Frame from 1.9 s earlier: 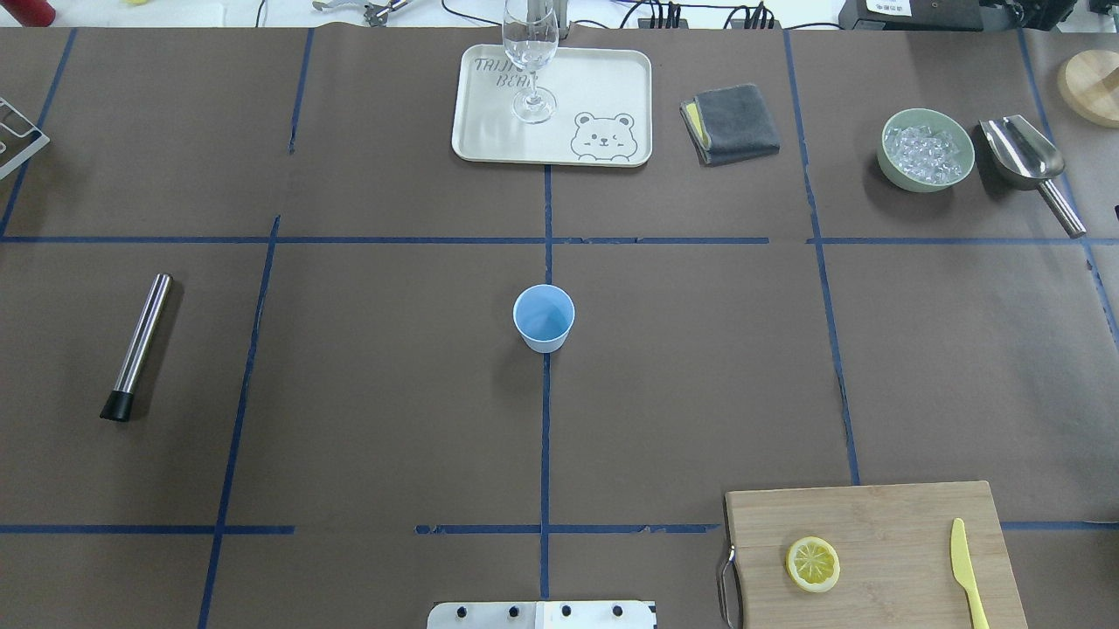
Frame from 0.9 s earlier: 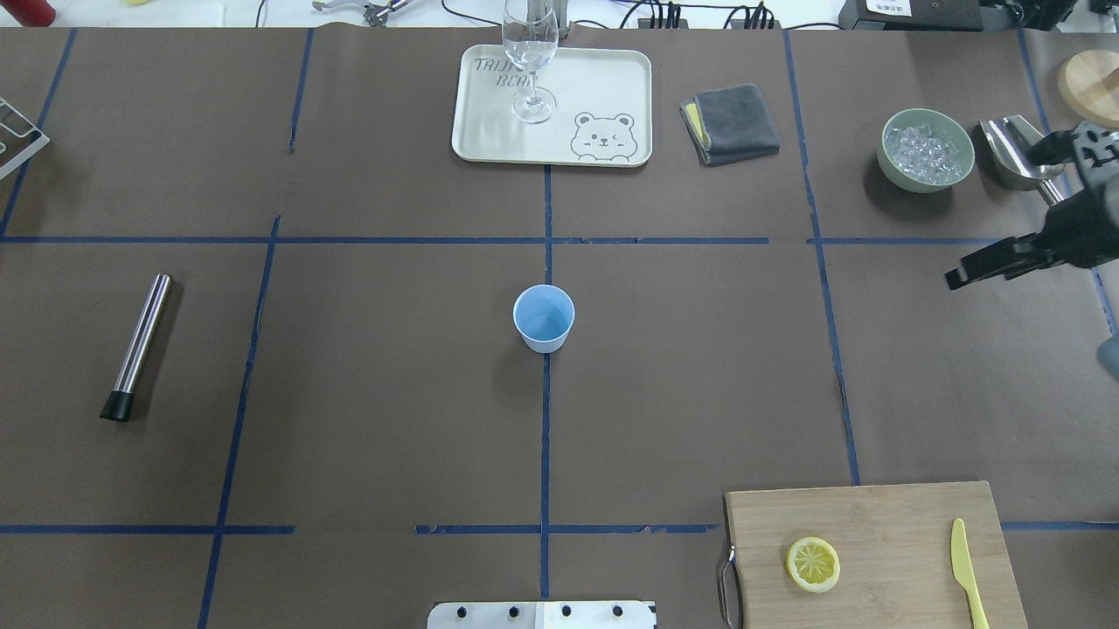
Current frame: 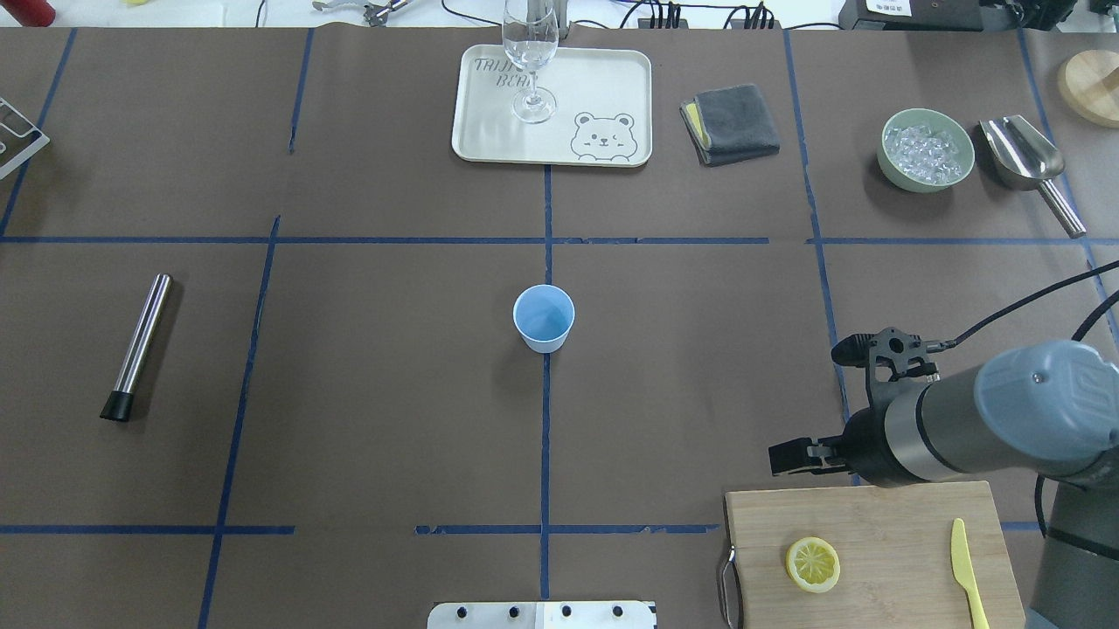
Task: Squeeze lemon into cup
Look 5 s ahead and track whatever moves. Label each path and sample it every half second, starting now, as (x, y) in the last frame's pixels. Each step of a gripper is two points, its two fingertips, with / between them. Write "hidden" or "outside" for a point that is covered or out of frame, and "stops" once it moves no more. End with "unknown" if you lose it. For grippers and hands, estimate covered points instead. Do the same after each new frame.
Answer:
robot's right gripper: (778, 462)/(846, 460) (764, 509)/(834, 503) (766, 529)/(837, 520) (770, 552)/(841, 539) (776, 560)/(841, 547) (784, 559)/(833, 549) (789, 557)/(829, 549) (789, 557)/(847, 545) (789, 564)/(852, 552) (789, 567)/(848, 556) (792, 564)/(840, 557)

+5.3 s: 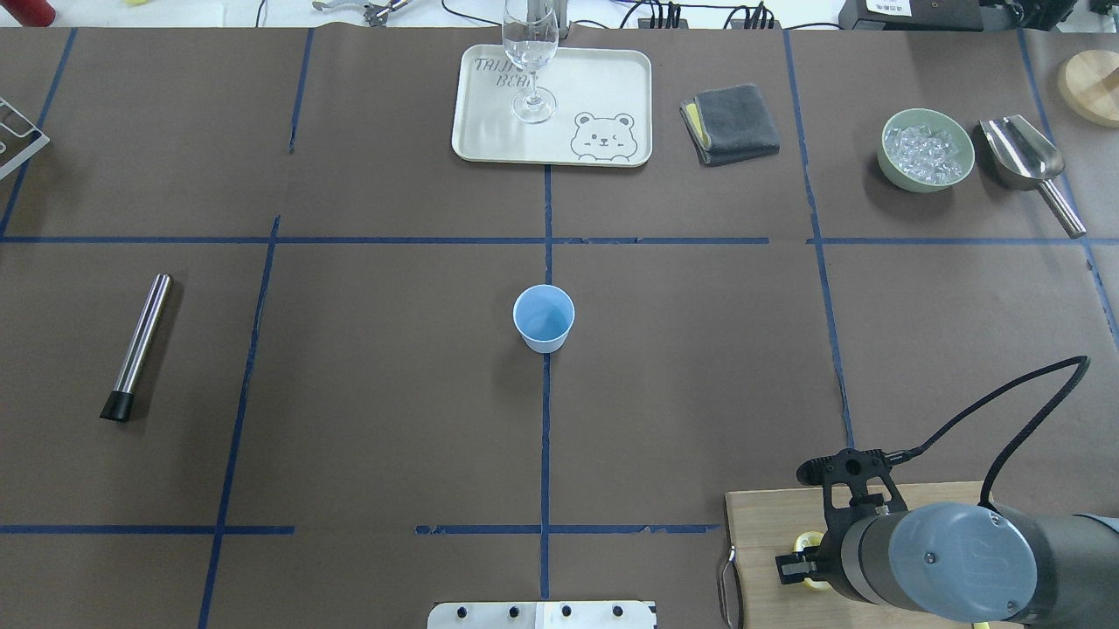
lemon slice: (813, 557) (813, 555) (813, 552) (815, 547) (820, 542) (794, 520) (707, 475) (610, 350) (541, 290) (539, 299) (537, 312)
robot's right gripper: (794, 562)/(834, 556) (808, 559)/(820, 557) (807, 557)/(818, 556) (807, 549)/(818, 548) (815, 543)/(826, 541) (825, 540)/(836, 538) (708, 480)/(719, 479) (606, 344)/(617, 345) (537, 282)/(548, 283) (536, 289)/(546, 290) (535, 306)/(545, 307)

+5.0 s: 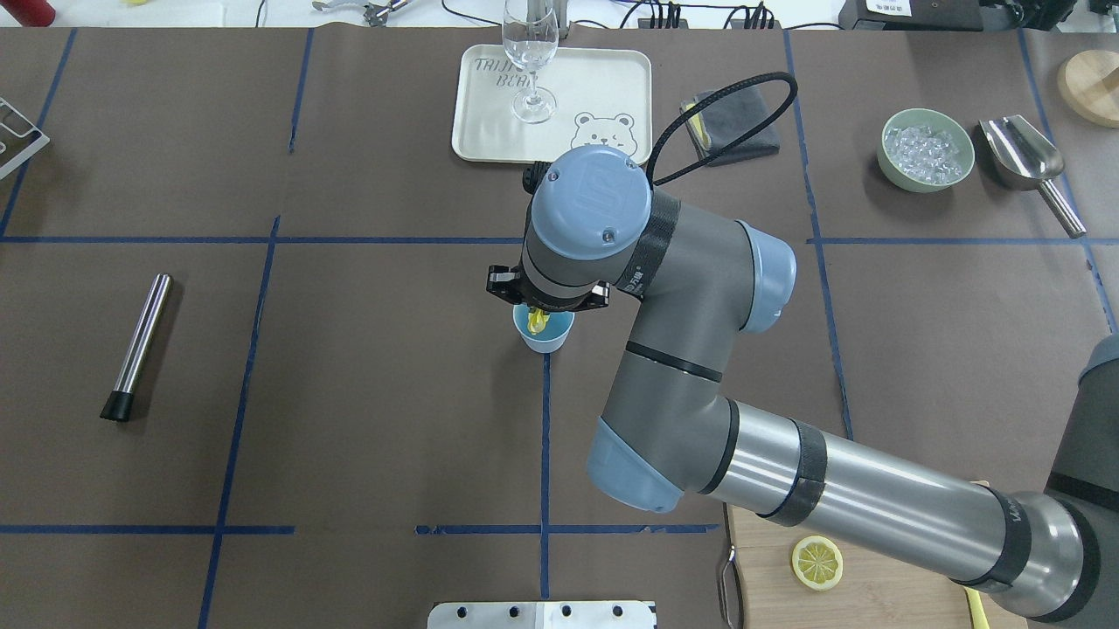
steel muddler with black tip: (138, 348) (138, 348) (138, 348) (138, 348) (138, 348) (138, 348) (139, 347) (143, 342) (147, 337) (257, 310) (383, 285)
robot's left gripper: outside outside outside outside outside/(54, 265) (91, 281)/(150, 292) (124, 295)/(180, 308) (141, 302)/(174, 310) (166, 292)/(183, 296) (235, 247)/(251, 254) (410, 229)/(427, 240)
robot's right gripper: (535, 306)/(545, 307) (537, 308)/(547, 309) (531, 306)/(554, 309) (517, 290)/(564, 297) (636, 250)/(706, 259) (772, 235)/(840, 233) (792, 235)/(860, 232) (791, 236)/(859, 233) (790, 237)/(858, 234) (792, 233)/(860, 231) (808, 217)/(877, 217)

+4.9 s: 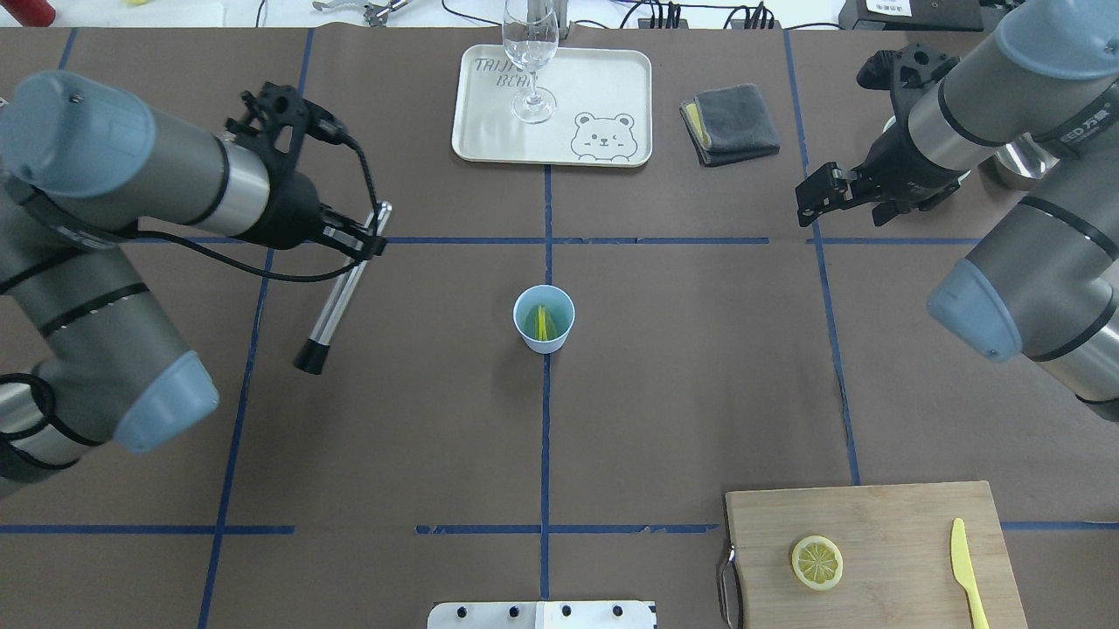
lemon slice: (542, 323) (542, 323) (542, 323) (542, 323) (540, 328) (536, 337) (537, 349) (546, 342) stops
light blue cup: (544, 318) (544, 318) (544, 318) (544, 318) (541, 323) (537, 331) (539, 340) (549, 336) stops
steel muddler with black tip: (344, 288) (468, 226) (531, 194) (541, 223) (542, 250) (542, 265) (547, 274) (553, 229) (474, 197) (377, 168) (278, 191)
robot's left gripper: (367, 233)/(384, 243) (503, 167)/(522, 181) (536, 132)/(555, 147) (545, 178)/(566, 191) (543, 195)/(563, 207) (550, 214)/(569, 226) (557, 225)/(575, 237) (567, 178)/(588, 193) (512, 128)/(536, 141) (394, 112)/(415, 124) (282, 132)/(301, 143)
robot's right gripper: (803, 220)/(872, 219) (821, 205)/(891, 205) (826, 201)/(896, 202) (837, 209)/(909, 211) (844, 215)/(915, 217) (843, 215)/(914, 216) (842, 211)/(913, 213) (845, 206)/(916, 210) stops

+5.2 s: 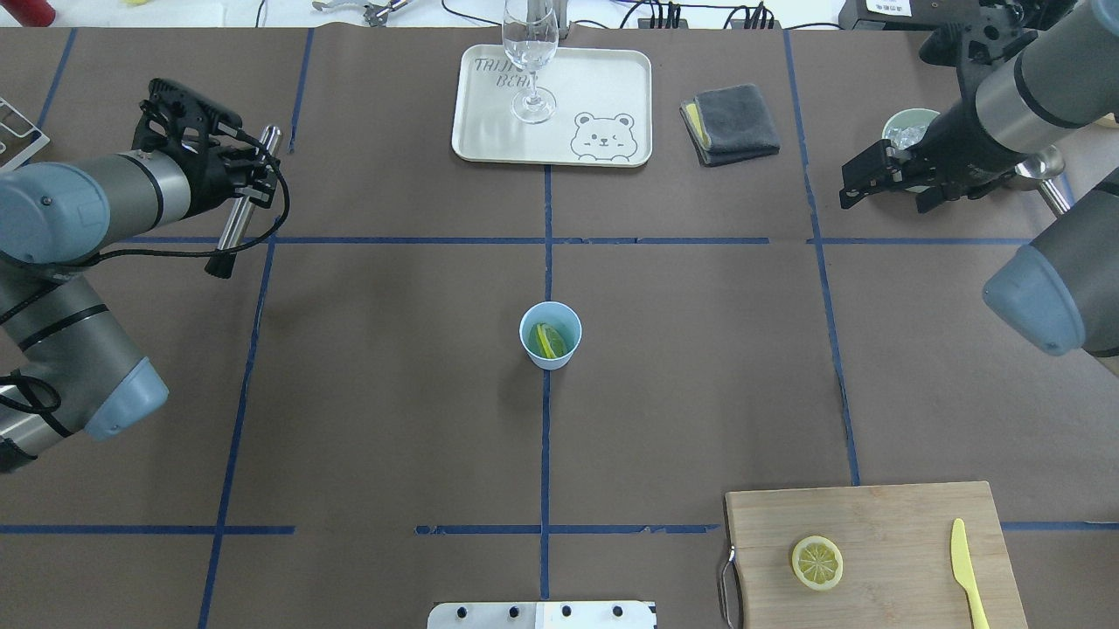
steel muddler with black tip: (245, 203) (178, 258) (153, 289) (128, 320) (112, 343) (118, 347) (124, 350) stops
robot's left gripper: (259, 155)/(277, 165) (188, 218)/(207, 224) (127, 283)/(146, 284) (117, 295)/(136, 294) (120, 300)/(139, 299) (128, 305)/(149, 305) (105, 296)/(165, 300) (51, 258)/(116, 273) outside outside outside
robot's right gripper: (844, 202)/(915, 206) (845, 203)/(916, 206) (846, 202)/(916, 206) (847, 202)/(918, 206) (848, 202)/(919, 206) (848, 203)/(919, 206) (856, 199)/(927, 203) (939, 177)/(1012, 176) (1057, 162)/outside outside outside

